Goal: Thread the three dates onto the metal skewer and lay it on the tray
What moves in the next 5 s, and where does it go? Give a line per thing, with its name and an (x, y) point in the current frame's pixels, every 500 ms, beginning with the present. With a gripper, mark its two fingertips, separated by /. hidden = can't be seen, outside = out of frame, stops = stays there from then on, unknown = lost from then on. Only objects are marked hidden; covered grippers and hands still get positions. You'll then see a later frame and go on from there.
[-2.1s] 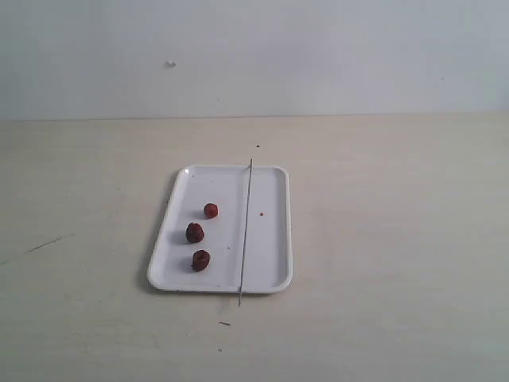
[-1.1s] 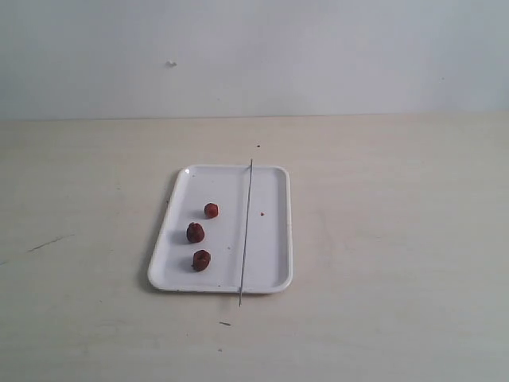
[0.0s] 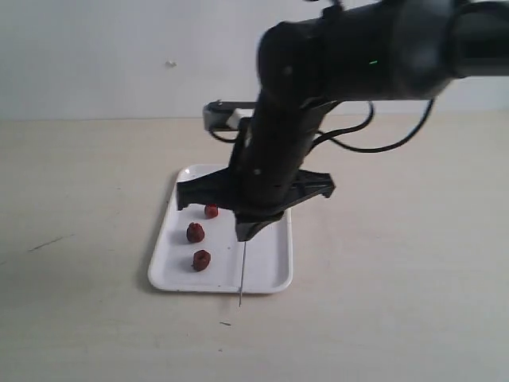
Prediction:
thin metal skewer: (246, 232) (246, 232) (246, 232) (246, 232) (248, 231) (255, 230) (271, 180) (309, 112) (324, 101) (315, 120) (324, 108)
robot's right gripper: (243, 230)/(243, 230) (227, 234)/(249, 234) (236, 253)/(258, 252) (235, 260)/(257, 259) (241, 265)/(253, 265) (255, 268)/(256, 268) (274, 229)/(276, 229) (318, 141)/(319, 140) (371, 154)/(373, 153) (332, 201)/(334, 201) (330, 182)/(332, 181)

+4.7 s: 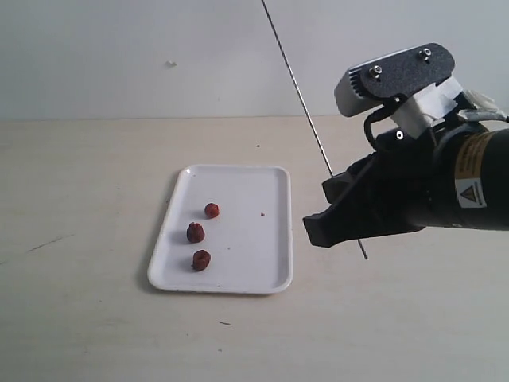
thin metal skewer: (311, 120) (333, 99) (328, 139) (331, 171) (362, 176) stops
robot's left gripper: outside outside (111, 113)/(120, 115) (170, 142)/(174, 150) (213, 167)/(198, 195) (223, 174)/(202, 199) (223, 188)/(196, 207) (225, 199)/(201, 215) (232, 202)/(210, 217) stops
robot's right gripper: (328, 191)/(330, 190) (347, 163)/(349, 162) (393, 196)/(395, 195) (363, 220)/(364, 220) (379, 221)/(381, 220) stops

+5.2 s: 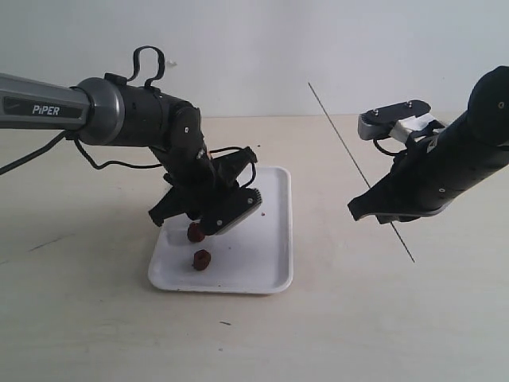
thin metal skewer: (361, 172) (361, 170) (361, 168) (362, 178) (362, 209) (360, 227) (350, 225) (309, 218) (281, 204) (285, 193) (280, 193)
small bright red date: hidden hidden hidden hidden hidden hidden hidden (202, 109) (210, 87) (211, 92) (213, 93)
robot's left gripper: (234, 204)/(213, 218) (232, 205)/(214, 218) (230, 207)/(215, 217) (236, 196)/(222, 208) (238, 165)/(233, 178) (238, 160)/(237, 173) (226, 111)/(235, 119) (205, 106)/(214, 101) (211, 88)/(218, 80) (211, 94)/(222, 83) (212, 94)/(224, 83)
robot's right gripper: (379, 219)/(380, 218) (378, 215)/(379, 214) (378, 214)/(379, 214) (379, 220)/(380, 220) (385, 247)/(386, 247) (382, 267)/(384, 266) (372, 266)/(373, 266) (331, 265)/(332, 265) (301, 254)/(302, 254) (303, 242)/(304, 242) (299, 245)/(300, 245)

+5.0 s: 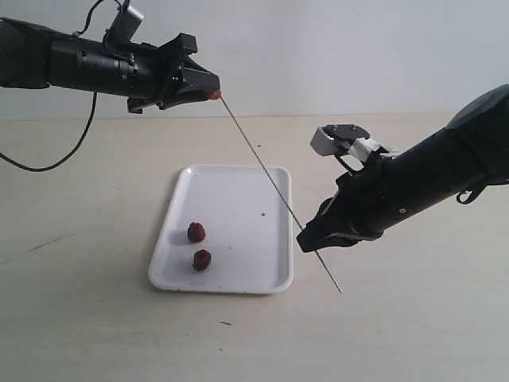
thin metal skewer: (280, 193) (280, 193) (285, 198) (284, 194) (278, 181) (269, 150) (259, 120) (255, 107) (273, 133) (309, 183) (317, 192)
small bright red date: (213, 93) (216, 93) (217, 93) (220, 94) (228, 97) (240, 103) (251, 108) (260, 120) (263, 132) hidden hidden
robot's left gripper: (212, 94)/(224, 83) (215, 91)/(220, 87) (215, 92)/(221, 86) (216, 92)/(222, 87) (228, 96)/(234, 90) (238, 102)/(243, 97) (255, 109)/(261, 104) (254, 114)/(267, 104) (240, 128)/(257, 119) (189, 187)/(203, 199) (192, 197)/(212, 214)
robot's right gripper: (299, 245)/(300, 245) (299, 246)/(300, 245) (306, 247)/(308, 246) (304, 247)/(305, 247) (300, 243)/(301, 242) (292, 212)/(293, 212) (269, 163)/(270, 163) (263, 154)/(264, 154) (295, 181)/(296, 181) (331, 224)/(332, 224) (334, 227)/(335, 227)

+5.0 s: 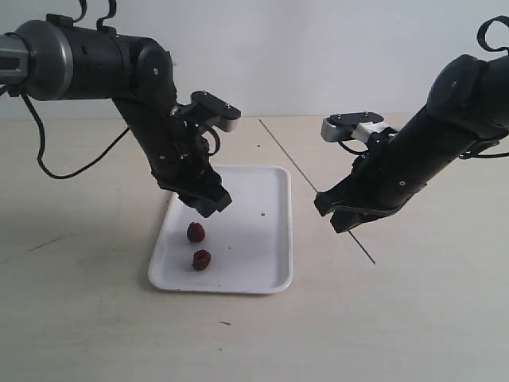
thin metal skewer: (317, 192) (317, 189) (317, 189) (317, 189) (317, 189) (317, 189) (317, 189) (292, 199) (267, 208) (255, 208) (254, 205)
dark red date: (195, 232) (195, 232) (195, 232) (195, 232) (195, 232) hidden hidden hidden hidden (132, 125) (139, 138)
robot's left gripper: (192, 197)/(212, 214) (189, 222)/(211, 238) (188, 223)/(211, 238) (189, 223)/(212, 237) (188, 231)/(211, 246) (191, 233)/(208, 244) (192, 223)/(208, 233) (176, 186)/(193, 191) (138, 139)/(149, 130) (132, 132)/(143, 122) (143, 150)/(154, 141)
robot's right gripper: (334, 227)/(335, 227) (334, 225)/(335, 225) (334, 225)/(335, 225) (334, 225)/(335, 225) (334, 225)/(335, 225) (334, 225)/(335, 225) (334, 225)/(335, 225) (322, 230)/(323, 229) (308, 254)/(309, 253) (299, 252)/(299, 251) (298, 244)/(299, 243)

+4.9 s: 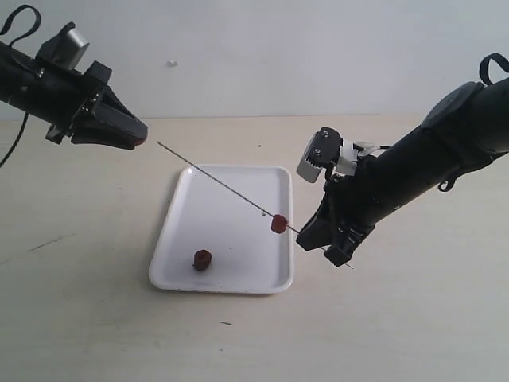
thin metal skewer: (254, 205) (251, 205) (243, 198) (236, 178) (229, 160) (228, 157) (250, 165) (302, 186) (317, 190) stops
small bright red date: (279, 224) (274, 224) (267, 216) (259, 200) (249, 184) (248, 182) (269, 189) (313, 205) hidden hidden hidden
dark red date: (138, 138) (148, 142) (162, 146) (187, 141) (202, 135) (219, 148) (253, 172) (306, 193) (319, 195) stops
robot's left gripper: (138, 145)/(149, 136) (149, 152)/(160, 143) (165, 157)/(176, 149) (193, 152)/(203, 144) (201, 142)/(211, 133) (198, 144)/(217, 128) (166, 128)/(180, 113) (179, 186)/(196, 196) (194, 226)/(221, 249) (185, 246)/(215, 266) (194, 253)/(225, 272)
robot's right gripper: (300, 243)/(300, 242) (296, 246)/(296, 245) (284, 236)/(285, 235) (267, 211)/(267, 210) (258, 198)/(259, 198) (254, 196)/(254, 195) (279, 211)/(280, 210) (333, 220)/(334, 219) stops

